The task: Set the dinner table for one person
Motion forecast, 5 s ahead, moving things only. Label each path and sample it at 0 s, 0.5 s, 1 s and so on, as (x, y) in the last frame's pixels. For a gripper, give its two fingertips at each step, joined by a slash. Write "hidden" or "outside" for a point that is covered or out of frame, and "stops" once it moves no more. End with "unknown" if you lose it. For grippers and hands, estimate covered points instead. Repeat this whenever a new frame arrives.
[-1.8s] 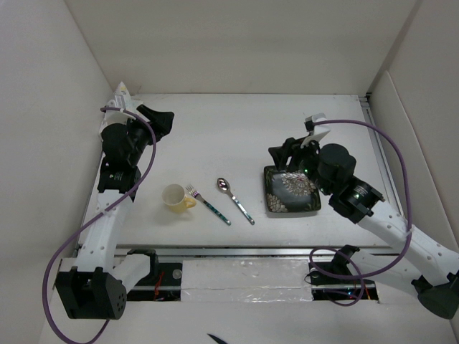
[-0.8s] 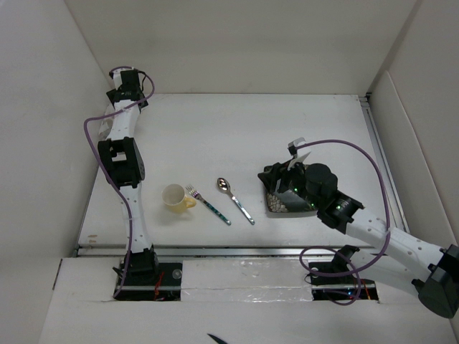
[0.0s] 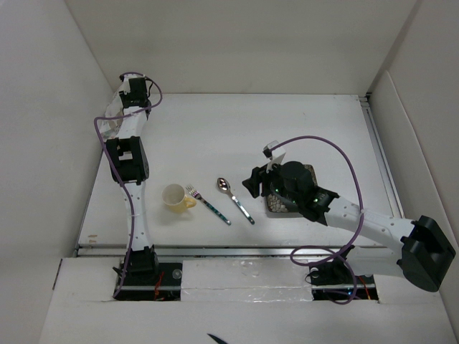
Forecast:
animal-print cloth placemat: (119, 115) (158, 109) (212, 104) (221, 109) (219, 99) (230, 109) (234, 133) (230, 132) stops
robot's left gripper: (126, 111)/(131, 110) (162, 82)/(164, 81) (211, 29)/(214, 30) (228, 78)/(230, 78) (222, 61)/(224, 61) (221, 81)/(223, 80) (213, 92)/(223, 88) (183, 120)/(188, 117) (183, 134)/(188, 132) (186, 144)/(193, 142) (188, 145)/(192, 144)
robot's right gripper: (242, 181)/(253, 175) (245, 170)/(251, 167) (272, 142)/(275, 142) (273, 147)/(276, 147) (244, 154)/(260, 150) (255, 145)/(257, 145) (243, 159)/(251, 157) (220, 160)/(228, 157) (223, 161)/(229, 159) (224, 163)/(229, 161) (228, 163)/(228, 163)

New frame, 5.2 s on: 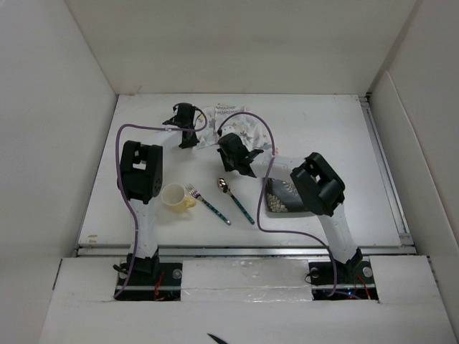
animal-print cloth placemat: (230, 132) (232, 133) (238, 138) (260, 145) (262, 145) (261, 145) (256, 143) (245, 141) (243, 140) (243, 140) (245, 136)
robot's left gripper: (190, 146)/(193, 145) (190, 142)/(192, 141) (163, 74)/(165, 73) (201, 111)/(208, 110) (211, 148)/(223, 149) (214, 148)/(216, 148) (199, 127)/(201, 127) (190, 118)/(199, 117) (181, 148)/(192, 146) (184, 147)/(187, 147) (187, 123)/(189, 122)
robot's right gripper: (228, 163)/(228, 163) (236, 154)/(236, 154) (279, 107)/(279, 107) (300, 104)/(300, 104) (298, 113)/(298, 113) (298, 112)/(298, 112) (298, 110)/(298, 110) (292, 110)/(292, 110) (291, 109)/(291, 109) (290, 111)/(290, 111) (300, 101)/(300, 101)

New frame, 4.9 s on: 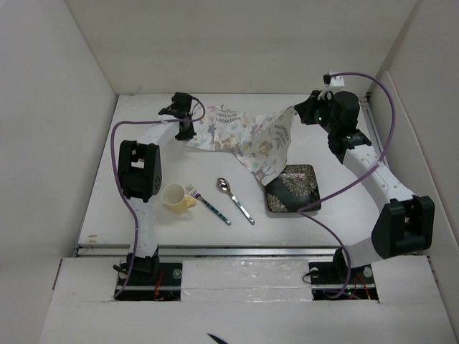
animal-print cloth placemat: (246, 138) (243, 130) (239, 116) (239, 95) (240, 117) (243, 130) (249, 132) (253, 133) (253, 133) (253, 133) (244, 124)
robot's left gripper: (187, 138)/(189, 138) (159, 46)/(161, 45) (165, 66)/(167, 65) (158, 72)/(159, 71) (170, 140)/(171, 139) (169, 147)/(171, 146) (163, 124)/(178, 115) (186, 147)/(202, 143) (186, 152)/(194, 150) (189, 151)/(191, 151) (168, 94)/(170, 94)
robot's right gripper: (295, 106)/(295, 106) (322, 82)/(322, 82) (305, 62)/(305, 62) (315, 72)/(315, 72) (307, 135)/(307, 135) (307, 138)/(307, 138) (314, 117)/(314, 117) (310, 128)/(310, 128) (310, 128)/(310, 128) (310, 127)/(310, 127) (326, 110)/(326, 110)

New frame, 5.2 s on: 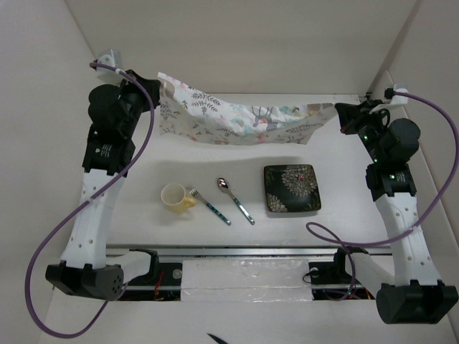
animal-print cloth placemat: (240, 120) (243, 143) (243, 137) (241, 132) stops
robot's left gripper: (155, 81)/(158, 80) (155, 79)/(158, 78) (176, 104)/(178, 103) (171, 95)/(176, 93) (174, 107)/(182, 104) (174, 127)/(182, 125) (176, 122)/(185, 119) (176, 119)/(187, 115) (175, 65)/(185, 61) (196, 100)/(199, 99) (180, 136)/(186, 137)
robot's right gripper: (338, 102)/(338, 102) (328, 87)/(328, 87) (300, 97)/(300, 97) (292, 91)/(292, 91) (302, 100)/(310, 103) (308, 141)/(314, 144) (307, 153)/(311, 156) (309, 155)/(316, 159) (315, 175)/(325, 182) (313, 182)/(320, 188) (307, 186)/(310, 189)

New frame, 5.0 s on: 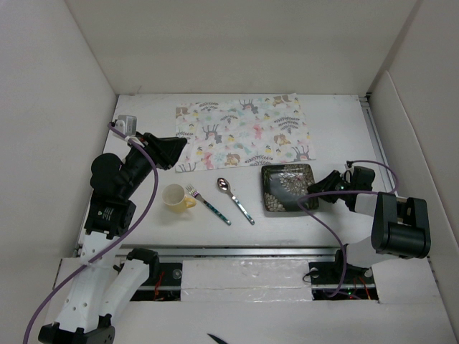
black floral square plate: (290, 188) (288, 174) (255, 137) (238, 128) (239, 138) stops
yellow mug: (176, 199) (176, 199) (176, 199) (176, 199) (176, 199) (176, 199) (176, 199) (176, 199) (185, 183) (211, 139) (279, 102)
robot's left gripper: (180, 137)/(186, 138) (181, 143)/(190, 144) (174, 143)/(188, 144) (175, 144)/(188, 144) (176, 144)/(189, 145) (177, 143)/(181, 143) (164, 140)/(172, 140) (161, 140)/(170, 139) (160, 140)/(170, 139) (144, 142)/(157, 140) (156, 142)/(170, 140)
robot's right gripper: (308, 187)/(309, 189) (309, 177)/(309, 177) (269, 134)/(269, 134) (257, 130)/(257, 130) (257, 139)/(257, 139) (262, 122)/(265, 123) (199, 195)/(206, 184) (190, 205)/(198, 193) (187, 200)/(188, 198) (208, 158)/(210, 157) (286, 111)/(288, 111)

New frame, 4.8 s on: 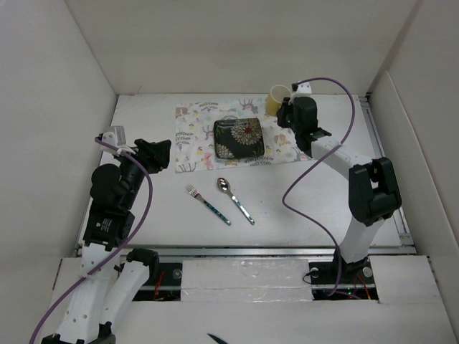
teal-handled spoon: (235, 200) (235, 200) (235, 200) (235, 200) (235, 200) (235, 200) (235, 200) (235, 200) (250, 178) (271, 150) (280, 133)
robot's left gripper: (154, 142)/(168, 140) (159, 143)/(173, 141) (161, 143)/(175, 141) (162, 143)/(176, 141) (170, 142)/(172, 142) stops
robot's right gripper: (276, 112)/(278, 112) (285, 110)/(287, 110) (285, 106)/(287, 106) (285, 100)/(299, 101) (273, 107)/(273, 107) (235, 200)/(246, 193) (234, 209)/(245, 201) (235, 203)/(245, 197) (239, 202)/(239, 202) (262, 154)/(263, 154) (282, 137)/(283, 137)

